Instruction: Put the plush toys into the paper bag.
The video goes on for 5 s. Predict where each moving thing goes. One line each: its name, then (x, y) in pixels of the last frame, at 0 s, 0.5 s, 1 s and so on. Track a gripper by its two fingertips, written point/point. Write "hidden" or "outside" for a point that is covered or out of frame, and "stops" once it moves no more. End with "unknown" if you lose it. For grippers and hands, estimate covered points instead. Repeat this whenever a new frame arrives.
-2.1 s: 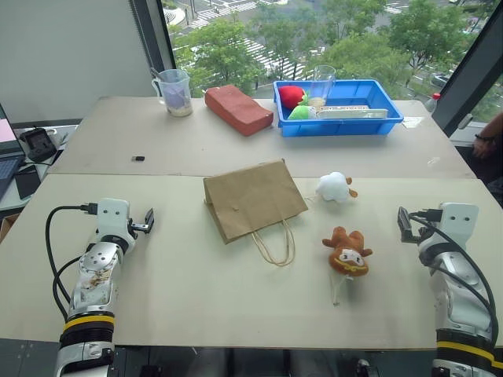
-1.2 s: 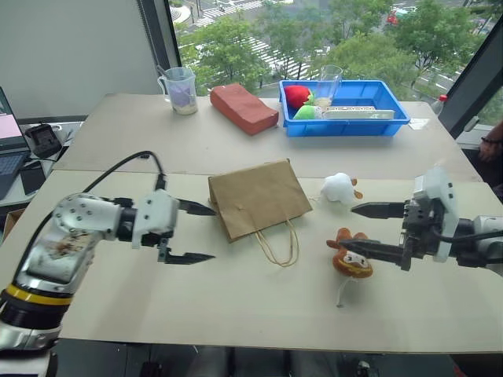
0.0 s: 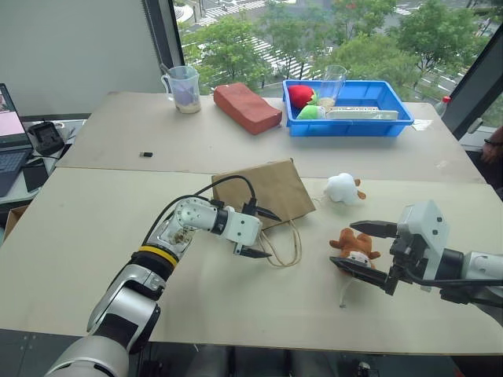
brown paper bag: (263, 200) (263, 199) (262, 198) (260, 198) (256, 193) (245, 192) (235, 186) (233, 168) (232, 174) (232, 179) (235, 176)
brown plush toy: (354, 254) (354, 253) (352, 252) (350, 251) (348, 251) (346, 249) (344, 247) (342, 246) (340, 246) (342, 246) (346, 248)
white plush toy: (343, 188) (342, 188) (341, 188) (337, 187) (336, 186) (333, 185) (330, 184) (328, 184) (326, 183) (328, 183) (333, 184)
left gripper: (282, 221)/(273, 255) (287, 223)/(283, 242) (291, 218)/(293, 222) (288, 197)/(288, 200) (291, 192)/(291, 196) (278, 162)/(279, 166) (262, 124)/(263, 127) (236, 71)/(238, 74) (241, 93)/(243, 96) (249, 125)/(251, 128) (247, 134)/(249, 137)
right gripper: (329, 258)/(350, 225) (329, 256)/(350, 223) (325, 250)/(343, 222) (302, 227)/(310, 217) (266, 205)/(270, 202) (259, 208)/(263, 205) (253, 209)/(257, 207) (254, 207)/(258, 205) (253, 205)/(256, 202) (263, 196)/(269, 192) (330, 205)/(350, 195)

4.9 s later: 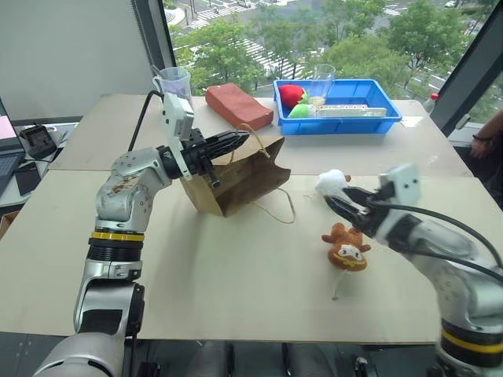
brown paper bag: (235, 175) (233, 177) (233, 177) (233, 178) (233, 179) (232, 181) (226, 185) stops
brown plush toy: (347, 248) (343, 246) (335, 246) (320, 233) (288, 202) (258, 181) (248, 181) (237, 188) (224, 189) stops
white plush toy: (333, 185) (331, 184) (331, 184) (331, 184) (331, 184) (330, 183) (329, 181) (325, 181) (327, 180) (324, 179) (315, 178)
left gripper: (248, 133)/(249, 136) (246, 137)/(247, 141) (246, 137)/(247, 141) (248, 138)/(249, 141) (252, 140)/(253, 143) (260, 141)/(261, 145) (266, 137)/(266, 141) (264, 134)/(264, 137) (257, 134)/(258, 137) stops
right gripper: (324, 197)/(342, 188) (354, 237)/(380, 222) (331, 248)/(346, 240) (312, 239)/(319, 235) (283, 208)/(288, 204) (251, 186)/(255, 182) (238, 182)/(242, 178) (230, 182)/(234, 177) (264, 186)/(271, 177) (313, 187)/(336, 171) (303, 190)/(320, 174)

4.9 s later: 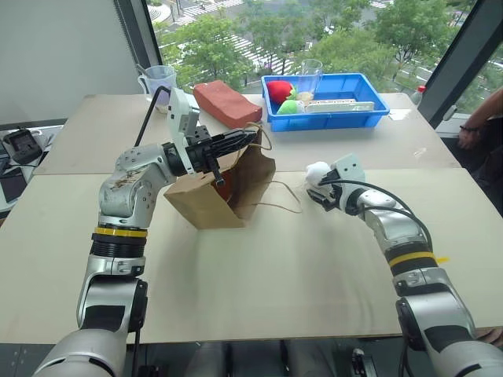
brown paper bag: (222, 185) (223, 185) (224, 185) (223, 185) (222, 187) (223, 186) (224, 186) (227, 181) (262, 181) (254, 184) (248, 187)
white plush toy: (321, 177) (291, 180) (261, 183) (241, 180) (237, 188) (237, 188) (238, 188) (242, 180) (267, 163) (258, 167) (249, 175)
left gripper: (256, 132)/(257, 135) (257, 133)/(258, 136) (258, 135)/(259, 138) (261, 137)/(262, 140) (262, 139)/(263, 142) (260, 140)/(261, 143) (258, 142)/(259, 145) (255, 133)/(257, 137) (272, 103)/(273, 107) (273, 110)/(274, 113) (272, 124)/(274, 127)
right gripper: (307, 189)/(325, 173) (286, 192)/(298, 180) (265, 194)/(271, 187) (247, 190)/(255, 180) (243, 202)/(263, 177) (262, 229)/(277, 200) (272, 237)/(281, 221) (282, 202)/(286, 197) (282, 140)/(281, 130) (274, 141)/(273, 130) (265, 156)/(267, 148)

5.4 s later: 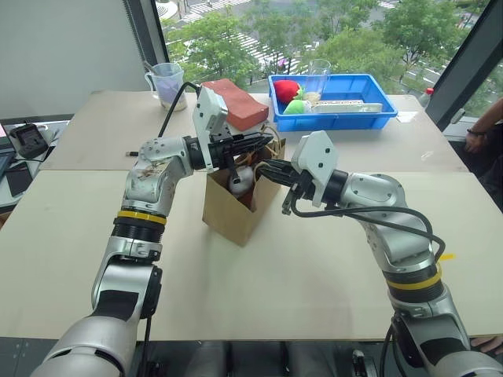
brown paper bag: (244, 190) (245, 190) (250, 189) (252, 189) (253, 190) (255, 191) (259, 193) (262, 194) stops
brown plush toy: (247, 196) (250, 195) (255, 193) (257, 193) (256, 194) (259, 194) (264, 193) (267, 194) hidden hidden hidden
white plush toy: (241, 181) (241, 183) (244, 182) (246, 181) (248, 182) (250, 183) (252, 185) (254, 186) (257, 187) hidden hidden
left gripper: (271, 135)/(273, 138) (230, 145)/(241, 162) (204, 162)/(224, 192) (217, 190)/(232, 213) (221, 195)/(228, 202) (222, 200)/(239, 216) (232, 202)/(259, 226) (237, 201)/(266, 225) (240, 204)/(265, 231) (239, 202)/(262, 228) (238, 207)/(246, 214)
right gripper: (259, 169)/(262, 162) (261, 168)/(274, 145) (274, 183)/(295, 145) (293, 215)/(310, 181) (296, 220)/(312, 186) (296, 217)/(313, 182) (297, 223)/(313, 189) (285, 228)/(293, 212) (269, 220)/(271, 215) (244, 216)/(246, 213) (243, 211)/(245, 208)

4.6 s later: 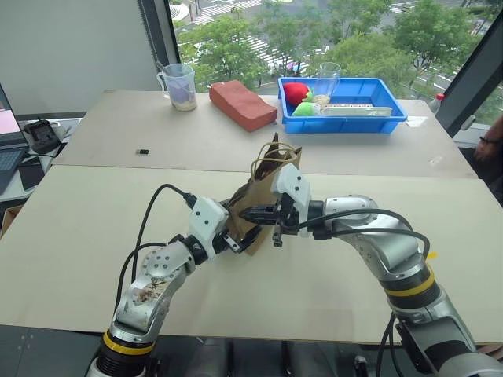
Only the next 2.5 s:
brown paper bag: (262, 196) (263, 196) (273, 188) (281, 203) (289, 218) (292, 224)
left gripper: (238, 201)/(262, 227) (238, 209)/(242, 211) (237, 193)/(238, 196) (239, 191)/(239, 208) (241, 188)/(241, 221) (230, 176)/(231, 213)
right gripper: (239, 215)/(240, 212) (244, 210)/(246, 207) (334, 177)/(336, 174) (340, 172)/(341, 169) (346, 168)/(347, 165) (360, 175)/(362, 173)

